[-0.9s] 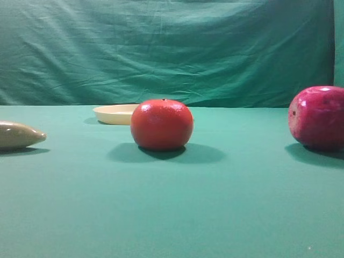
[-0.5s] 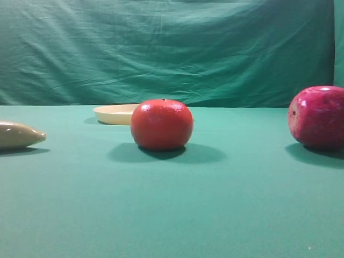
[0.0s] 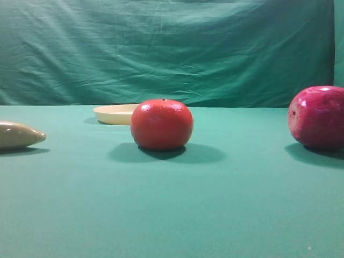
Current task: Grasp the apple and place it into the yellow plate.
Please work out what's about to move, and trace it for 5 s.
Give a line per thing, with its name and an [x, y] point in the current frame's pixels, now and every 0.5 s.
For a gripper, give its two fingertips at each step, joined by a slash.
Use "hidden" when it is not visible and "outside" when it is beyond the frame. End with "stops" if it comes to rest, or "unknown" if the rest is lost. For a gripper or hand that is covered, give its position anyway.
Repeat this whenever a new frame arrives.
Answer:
pinkish-red apple: [322, 118] [322, 118] [322, 118] [322, 118] [322, 118] [322, 118] [322, 118] [322, 118] [321, 118] [294, 80] [238, 52]
black robot gripper: outside outside outside outside outside outside [314, 36]/[343, 42] [300, 62]/[342, 65] [295, 107]/[343, 105] [267, 90]/[319, 83] [213, 59]/[264, 51]

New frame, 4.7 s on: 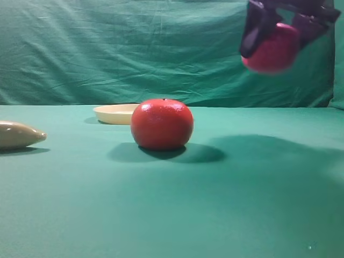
pinkish-red apple: [271, 48] [213, 56] [154, 64] [137, 97] [136, 96] stops
black robot gripper: [245, 55]/[299, 47] [188, 62]/[237, 55] [132, 68]/[176, 62] [121, 66]/[163, 63] outside outside outside outside outside outside outside

